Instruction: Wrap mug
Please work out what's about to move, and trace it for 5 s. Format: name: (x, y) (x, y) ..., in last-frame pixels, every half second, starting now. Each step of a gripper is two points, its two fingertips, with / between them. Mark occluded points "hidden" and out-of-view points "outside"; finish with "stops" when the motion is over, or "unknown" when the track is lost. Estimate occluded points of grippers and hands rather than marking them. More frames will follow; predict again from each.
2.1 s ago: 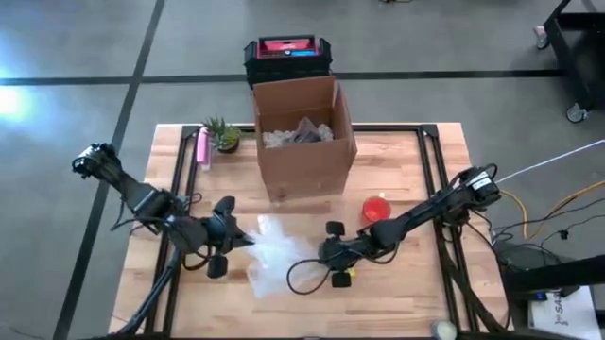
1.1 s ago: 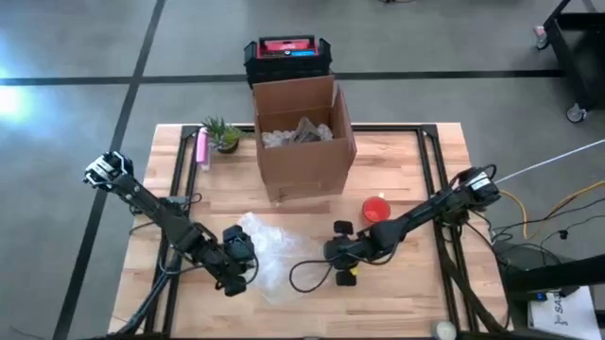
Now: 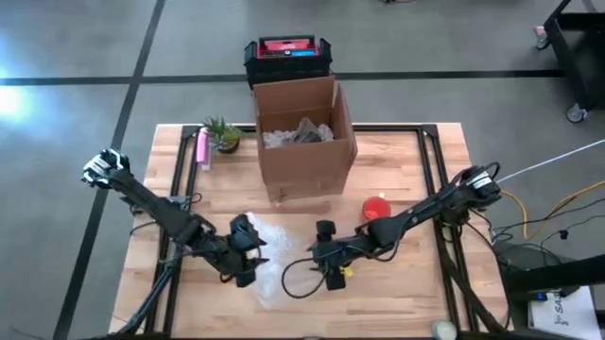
clear bubble wrap sheet: (270, 259) (272, 259) (274, 261) (273, 256) (271, 252) (270, 249) (269, 253) (268, 256) (275, 258) (297, 262) (302, 259)
left gripper: (268, 244)/(269, 260) (270, 255)/(270, 261) (267, 261)/(267, 264) (258, 257)/(257, 260) (258, 255)/(257, 257) (257, 259)/(256, 262) (257, 259)/(256, 262) (257, 259)/(256, 263) (259, 252)/(258, 263) (259, 240)/(260, 256) (258, 254)/(253, 271)
right gripper: (306, 249)/(309, 269) (307, 255)/(308, 272) (310, 255)/(311, 271) (313, 257)/(313, 262) (309, 253)/(309, 257) (299, 254)/(300, 257) (293, 262)/(294, 264) (287, 270)/(288, 272) (311, 274)/(311, 276) (337, 272)/(337, 275) (347, 269)/(346, 272)

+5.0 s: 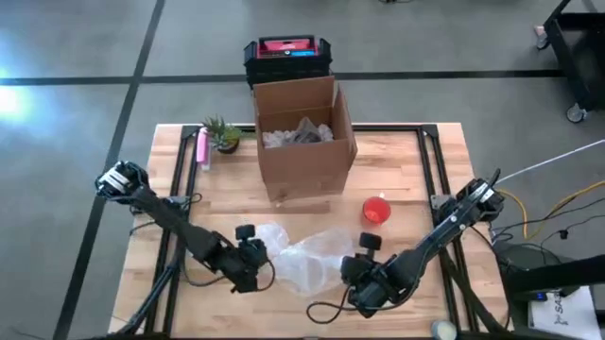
clear bubble wrap sheet: (302, 259) (300, 254) (299, 252) (298, 253) (301, 255) (294, 255) (286, 255) (280, 262) (272, 270) (265, 276) (268, 276)
left gripper: (258, 254)/(253, 271) (263, 246)/(261, 258) (254, 244)/(253, 250) (243, 239)/(241, 249) (258, 232)/(257, 237) (244, 235)/(243, 238) (222, 241)/(221, 243) (220, 250)/(219, 254) (232, 276)/(231, 286) (243, 297)/(241, 312) (247, 294)/(244, 306)
right gripper: (347, 269)/(346, 272) (346, 269)/(345, 272) (348, 272)/(347, 274) (349, 274)/(348, 277) (348, 275)/(347, 278) (352, 271)/(351, 274) (356, 267)/(355, 270) (358, 267)/(357, 270) (347, 283)/(347, 290) (339, 295)/(340, 305) (344, 286)/(345, 297)

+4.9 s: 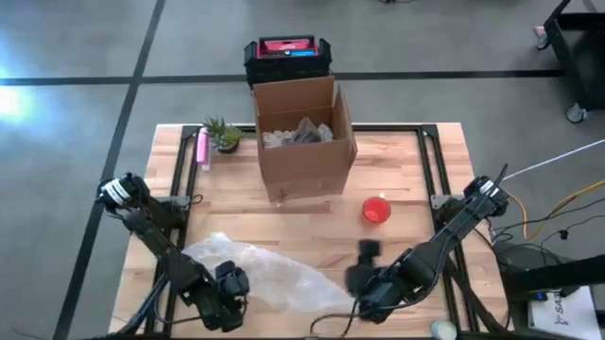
clear bubble wrap sheet: (268, 277) (268, 275) (268, 273) (268, 273) (268, 272) (268, 272) (270, 272) (277, 273) (279, 274) stops
left gripper: (246, 294)/(243, 307) (250, 293)/(249, 303) (254, 292)/(255, 299) (252, 297)/(253, 304) (244, 296)/(243, 300) (242, 296)/(241, 299) (242, 296)/(241, 299) (242, 298)/(241, 302) (245, 303)/(244, 308) (255, 282)/(257, 290) (252, 268)/(251, 276)
right gripper: (350, 284)/(351, 296) (322, 291)/(324, 301) (294, 297)/(297, 307) (288, 298)/(291, 307) (284, 299)/(286, 308) (283, 304)/(285, 309) (286, 303)/(288, 307) (300, 282)/(301, 286) (295, 260)/(296, 264) (315, 248)/(317, 259) (358, 219)/(355, 231)

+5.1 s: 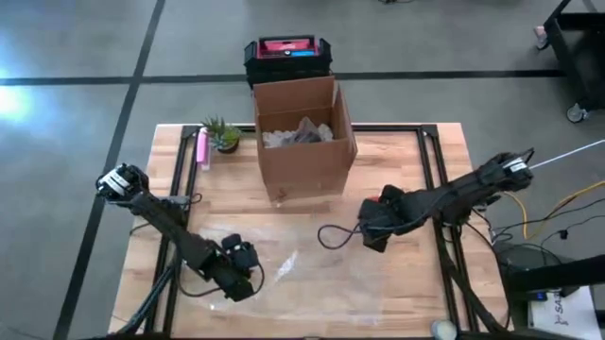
clear bubble wrap sheet: (282, 273) (282, 273) (282, 273) (282, 273) (282, 273) (282, 273) (282, 273) (282, 273) (270, 273) (256, 273) (247, 273)
red and white mug: (376, 211) (374, 206) (322, 239) (297, 252) (288, 257) stops
left gripper: (251, 265)/(250, 273) (251, 265)/(250, 273) (253, 264)/(251, 271) (252, 265)/(250, 273) (252, 265)/(250, 272) (252, 266)/(250, 274) (252, 268)/(250, 275) (254, 268)/(252, 276) (262, 260)/(261, 268) (271, 251)/(272, 258) (279, 247)/(280, 254)
right gripper: (367, 213)/(362, 226) (364, 210)/(363, 216) (322, 247)/(323, 252) (292, 262)/(293, 267) (279, 263)/(282, 272) (303, 277)/(306, 288) (347, 282)/(348, 295) (361, 280)/(361, 288) (337, 272)/(338, 277) (307, 263)/(307, 266) (289, 255)/(290, 259)

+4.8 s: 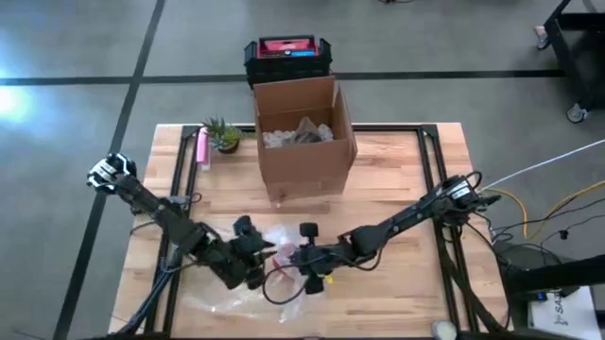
left gripper: (276, 245)/(278, 252) (283, 252)/(283, 257) (286, 256)/(285, 260) (285, 256)/(284, 261) stops
right gripper: (288, 257)/(289, 260) (290, 251)/(291, 259) (298, 257)/(299, 268) (303, 267)/(305, 280) (294, 260)/(295, 272) (286, 255)/(287, 265) (286, 254)/(287, 265) (286, 251)/(287, 263) (287, 254)/(288, 265) (286, 254)/(287, 265) (282, 254)/(283, 265)

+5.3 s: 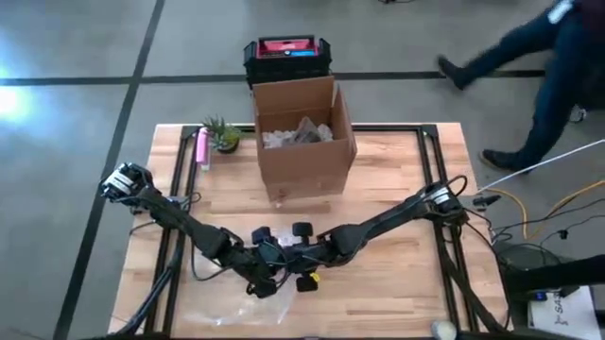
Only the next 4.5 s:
clear bubble wrap sheet: (241, 277) (242, 278) (245, 282) (248, 286) stops
left gripper: (284, 261)/(283, 265) (282, 245)/(282, 252) (282, 249)/(283, 254) (283, 252)/(283, 257) (285, 255)/(285, 261) (286, 258)/(285, 265) (274, 257)/(272, 266) (262, 257)/(260, 267) (230, 272)/(225, 284) (218, 276)/(212, 288)

